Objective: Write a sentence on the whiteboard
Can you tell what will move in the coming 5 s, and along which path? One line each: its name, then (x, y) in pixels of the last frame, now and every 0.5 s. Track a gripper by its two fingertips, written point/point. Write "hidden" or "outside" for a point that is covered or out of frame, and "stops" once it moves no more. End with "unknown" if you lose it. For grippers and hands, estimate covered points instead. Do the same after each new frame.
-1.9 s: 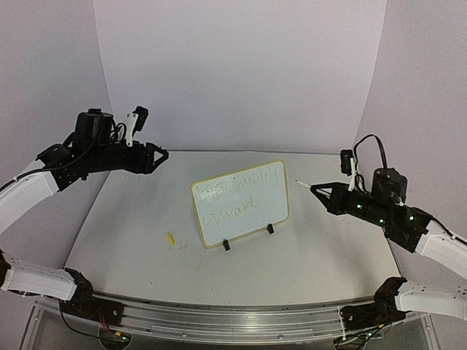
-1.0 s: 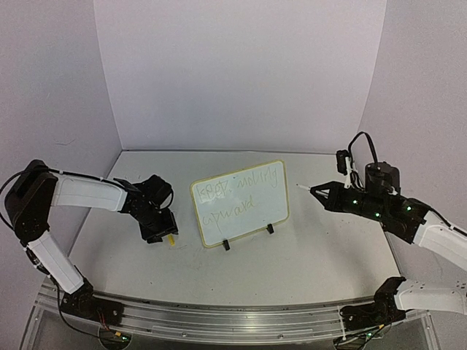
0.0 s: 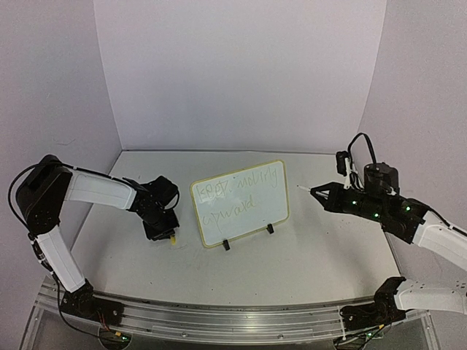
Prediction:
yellow marker cap: (172, 238) (167, 223) (170, 203) (173, 189) (173, 188) (173, 188) (173, 188) (174, 189) stops
white marker pen: (314, 192) (289, 191) (236, 195) (194, 197) (190, 199) stops
left gripper: (174, 233)/(170, 237) (167, 218)/(165, 222) (170, 199)/(168, 204) (173, 186)/(171, 192) (172, 184)/(170, 190) (172, 184)/(170, 190) (172, 184)/(170, 190) (173, 184)/(171, 191) stops
right gripper: (312, 189)/(310, 192) (287, 189)/(285, 193) (235, 193)/(233, 196) (194, 194)/(192, 198) (191, 199)/(189, 203) stops

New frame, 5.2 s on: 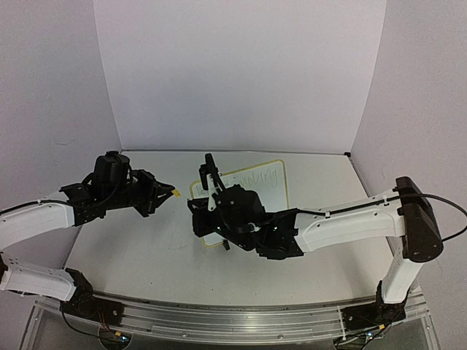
yellow marker cap: (174, 192) (174, 192) (174, 192) (174, 190) (171, 187) (167, 184) (161, 181) (167, 181) (195, 165) (219, 150) (226, 153)
white marker pen: (189, 201) (189, 201) (188, 201) (185, 199) (180, 195) (175, 191) (168, 187) (175, 188) (210, 173) (245, 158) (254, 158)
left gripper: (174, 187)/(171, 194) (174, 187)/(171, 194) (174, 187)/(171, 194) (174, 187)/(171, 193) (171, 183)/(168, 190) (167, 180)/(164, 186) (160, 177)/(158, 183) (167, 174)/(163, 189) (168, 153)/(158, 177) (173, 148)/(161, 164) (183, 144)/(180, 156)
right gripper: (189, 200)/(188, 203) (189, 200)/(187, 204) (188, 201)/(187, 204) (186, 199)/(184, 203) (180, 194)/(178, 197) (174, 189)/(172, 192) (167, 185)/(164, 189) (173, 186)/(172, 189) (206, 169)/(204, 173) (238, 153)/(236, 158) (248, 154)/(246, 159)

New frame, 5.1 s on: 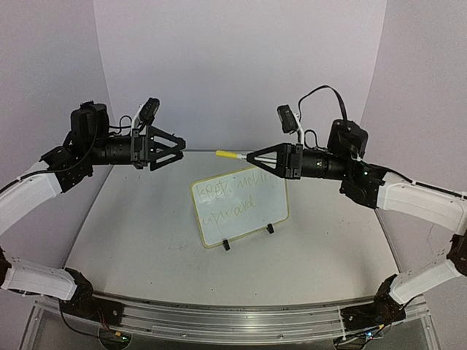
yellow marker cap: (226, 154) (217, 162) (216, 165) (216, 166) (209, 160) (202, 155) (196, 149) (170, 191) (145, 231) stops
white marker pen: (254, 158) (244, 163) (243, 166) (242, 167) (235, 159) (228, 151) (220, 144) (184, 182) (150, 218) stops
left gripper: (185, 144)/(182, 155) (207, 158)/(207, 168) (211, 162)/(211, 168) (213, 165)/(213, 170) (207, 159)/(207, 164) (201, 154)/(200, 158) (195, 148)/(194, 152) (170, 178)/(168, 182) (147, 205)/(143, 210) (134, 197)/(126, 202) (110, 190)/(101, 194)
right gripper: (248, 155)/(247, 160) (238, 160)/(238, 166) (236, 163)/(236, 168) (235, 164)/(235, 169) (240, 161)/(240, 166) (245, 158)/(244, 162) (250, 155)/(249, 159) (285, 162)/(288, 170) (319, 169)/(324, 180) (327, 175)/(331, 187) (346, 186)/(347, 204)

